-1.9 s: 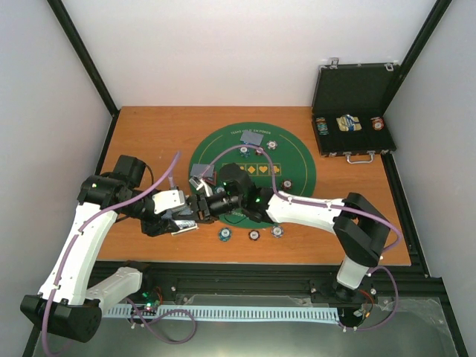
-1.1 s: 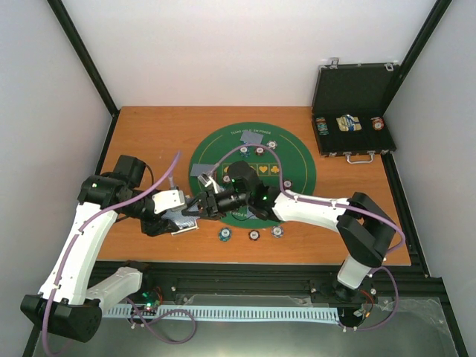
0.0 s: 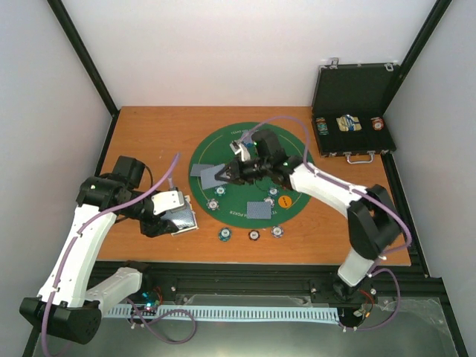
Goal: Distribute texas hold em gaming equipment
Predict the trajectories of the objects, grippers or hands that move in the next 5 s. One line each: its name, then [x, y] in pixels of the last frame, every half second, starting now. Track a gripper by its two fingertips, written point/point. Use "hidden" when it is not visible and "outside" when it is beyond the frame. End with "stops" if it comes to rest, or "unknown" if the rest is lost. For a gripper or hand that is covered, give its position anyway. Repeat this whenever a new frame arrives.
blue-backed playing card: [213, 176] [202, 165] [203, 165] stops
robot's right gripper: [216, 178]/[216, 178] [203, 166]/[203, 166] [204, 165]/[206, 166] [213, 164]/[219, 166] [214, 172]/[228, 176] [193, 206]/[205, 207] [176, 214]/[187, 215] [171, 217]/[180, 219] [184, 216]/[190, 217] [176, 221]/[184, 223] [178, 219]/[183, 221]

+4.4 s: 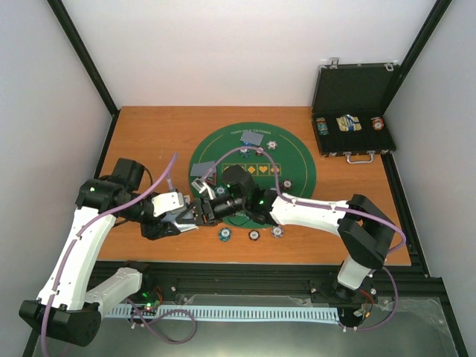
blue-backed playing card: [178, 216] [179, 215] [185, 211] [201, 200] [228, 168] [252, 134] [252, 137] [251, 139] stops
robot's right gripper: [177, 221]/[186, 223] [176, 219]/[182, 222] [187, 215]/[190, 216] [200, 211]/[200, 211] [234, 158]/[234, 159] [250, 134]/[250, 135] [250, 130]/[256, 133] [263, 129]/[276, 134] [228, 192]/[243, 193] [198, 216]/[209, 215] [178, 218]/[188, 217]

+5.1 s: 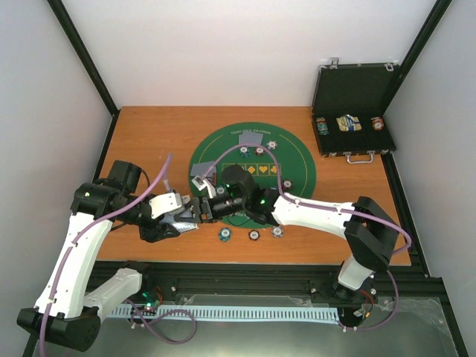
blue-backed playing card: [178, 216] [178, 216] [178, 216] [178, 215] [181, 214] [192, 210] [203, 206] [229, 208] [255, 209] [263, 211] [263, 212]
robot's right gripper: [175, 219]/[186, 219] [174, 216]/[183, 218] [187, 213]/[193, 214] [185, 215]/[193, 216] [180, 216]/[187, 218] [189, 213]/[191, 213] [205, 206]/[205, 206] [260, 194]/[260, 194] [265, 208]/[265, 208] [270, 209]/[275, 210] [246, 199]/[259, 202]

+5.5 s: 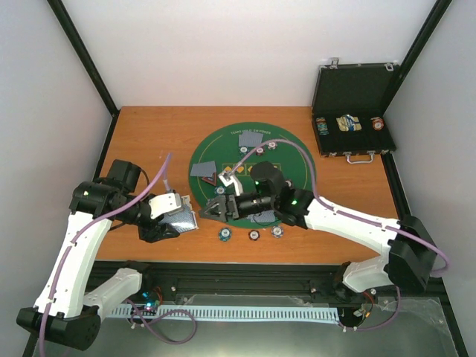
blue-backed red ace card: [177, 217] [177, 217] [177, 218] [181, 214] [195, 204] [216, 182] hidden hidden hidden [237, 171] [238, 171]
robot's right gripper: [200, 214]/[210, 213] [171, 227]/[182, 225] [169, 225]/[178, 225] [177, 219]/[183, 220] [193, 211]/[194, 211] [221, 183]/[222, 183] [248, 159]/[248, 159] [241, 164]/[242, 164] [238, 188]/[244, 175] [252, 169]/[267, 165] [239, 178]/[251, 182]

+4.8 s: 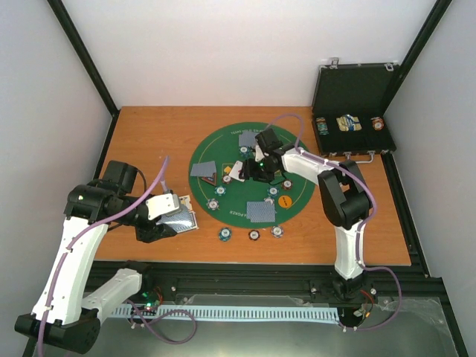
robot's right gripper: [240, 177]/[253, 179] [239, 176]/[251, 182] [234, 164]/[245, 169] [237, 165]/[252, 170] [213, 190]/[229, 194] [188, 211]/[200, 214] [174, 217]/[185, 219] [171, 218]/[179, 221] [181, 216]/[187, 219] [173, 220]/[181, 223] [170, 220]/[177, 223]

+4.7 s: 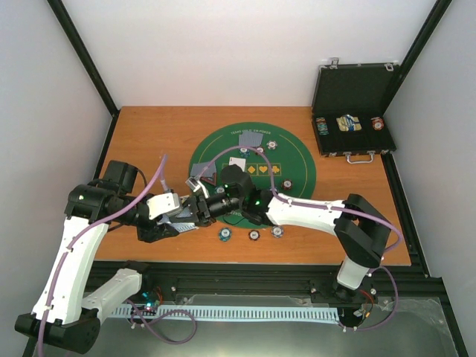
blue-backed playing card: [178, 214] [182, 213] [187, 210] [206, 193] [218, 188] [218, 196] [218, 196] [217, 197] [213, 199] [217, 193] [237, 165]
robot's right gripper: [170, 220]/[178, 223] [177, 217]/[182, 220] [189, 215]/[190, 215] [205, 202]/[205, 202] [237, 158]/[237, 158] [246, 170]/[254, 166] [234, 189]/[249, 191] [227, 189]/[236, 192] [224, 196]/[225, 197] [226, 198]/[226, 198] [242, 168]/[242, 168]

